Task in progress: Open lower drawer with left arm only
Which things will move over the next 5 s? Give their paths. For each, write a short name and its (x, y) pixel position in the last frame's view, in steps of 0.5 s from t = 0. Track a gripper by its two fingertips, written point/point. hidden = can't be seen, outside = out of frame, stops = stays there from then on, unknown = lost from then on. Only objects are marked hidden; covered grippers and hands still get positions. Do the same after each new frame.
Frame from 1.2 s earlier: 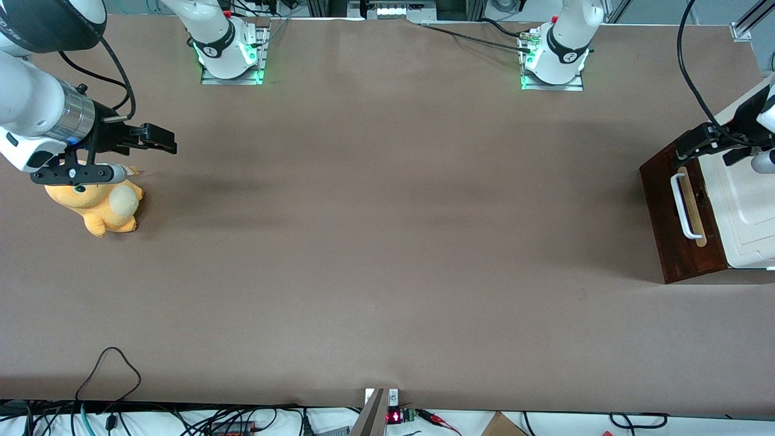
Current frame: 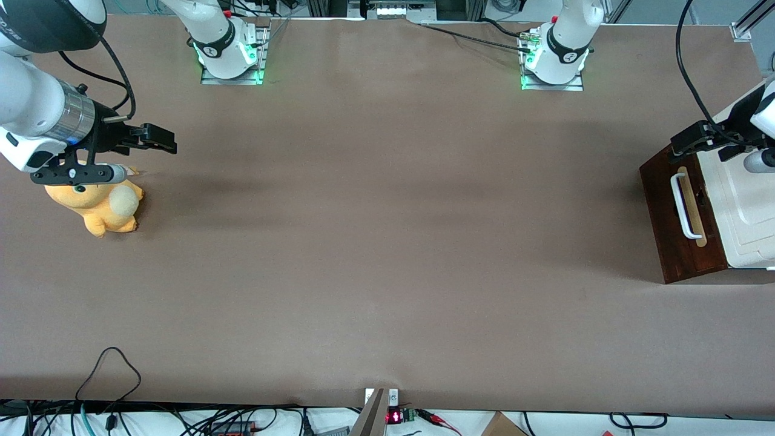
wooden lower drawer with white handle: (737, 208) (737, 208) (737, 208) (737, 208) (737, 208) (737, 208) (737, 208) (737, 208) (737, 208) (722, 208) (675, 208)
gripper: (670, 158)/(718, 157) (653, 169)/(702, 168) (635, 174)/(685, 166) (639, 181)/(681, 172) (642, 190)/(679, 185) (656, 198)/(689, 194) (667, 202)/(699, 198) (673, 204)/(697, 201) (684, 204)/(691, 202) (667, 206)/(674, 204) (615, 205)/(622, 204)

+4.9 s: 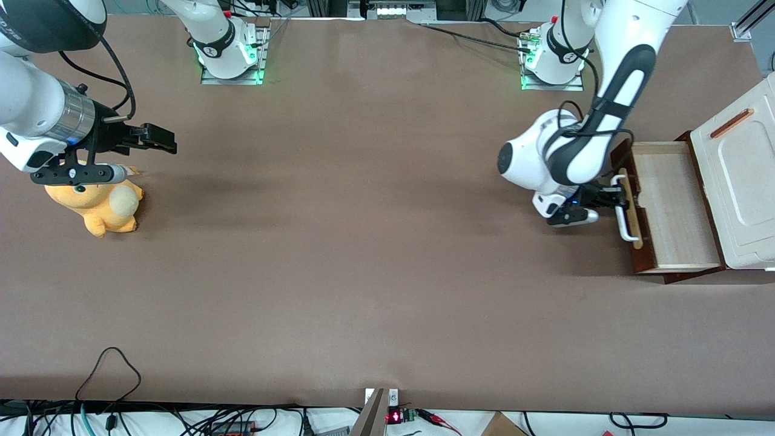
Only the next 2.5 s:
wooden lower drawer with white handle: (677, 208) (666, 208) stops
gripper: (621, 206)/(628, 205) (608, 206)/(622, 204) (588, 202)/(627, 189) (617, 187)/(667, 175) (662, 162)/(713, 156) (665, 162)/(716, 157)

